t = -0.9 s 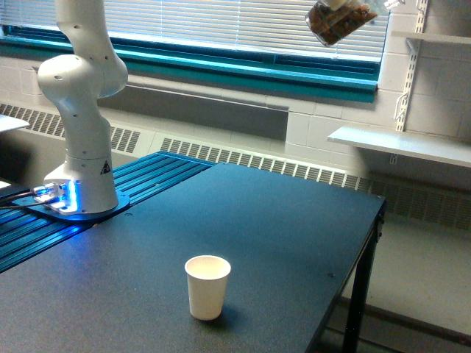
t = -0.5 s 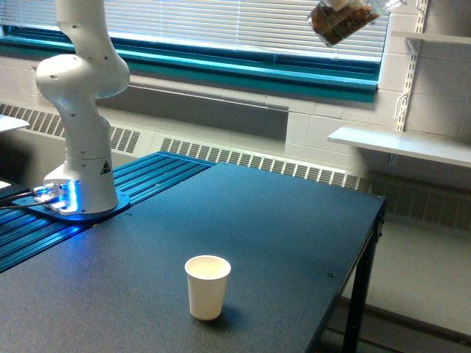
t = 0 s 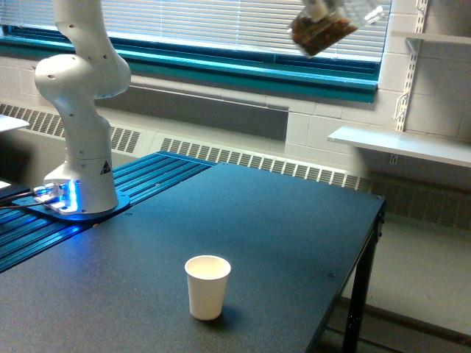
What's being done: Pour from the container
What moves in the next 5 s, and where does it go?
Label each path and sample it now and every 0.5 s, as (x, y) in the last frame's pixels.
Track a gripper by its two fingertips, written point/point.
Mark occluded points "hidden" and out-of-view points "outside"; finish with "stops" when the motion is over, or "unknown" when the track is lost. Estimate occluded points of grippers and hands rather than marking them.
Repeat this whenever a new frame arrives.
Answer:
clear plastic cup: (335, 20) (286, 28) (251, 52) (220, 82) (197, 126) (177, 168) (170, 185) (179, 195) (181, 206) (180, 215) (177, 218)
brown almonds: (320, 34) (270, 42) (235, 70) (204, 101) (184, 141) (166, 177) (159, 192) (167, 201) (170, 211) (169, 219) (164, 220)
gripper: (323, 24)/(325, 24) (276, 33)/(278, 34) (244, 52)/(247, 53) (212, 89)/(215, 90) (192, 130)/(196, 130) (175, 169)/(178, 168) (166, 186)/(169, 185) (174, 193)/(177, 192) (179, 203)/(182, 203) (177, 211)/(179, 210) (172, 212)/(175, 212)

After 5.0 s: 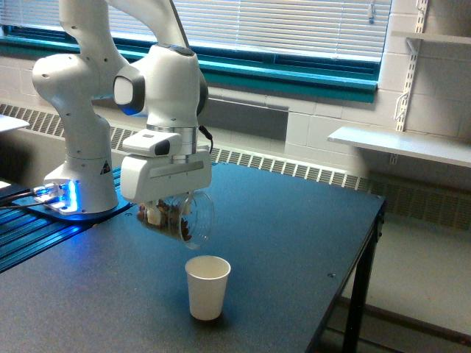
clear plastic cup: (177, 218) (177, 221) (182, 223) (181, 227) (182, 229) (182, 228) (181, 228) (177, 229) stops
brown almonds: (164, 220) (167, 224) (173, 228) (174, 233) (178, 239) (181, 244) (186, 254) (190, 265) (195, 273) (200, 283) (205, 291)
gripper: (172, 212)/(175, 212) (173, 215)/(175, 214) (177, 216)/(179, 216) (176, 219)/(179, 218) (176, 222)/(179, 221) (177, 221)/(179, 220) (177, 220)/(179, 219) (173, 221)/(175, 220) (171, 219)/(173, 219) stops

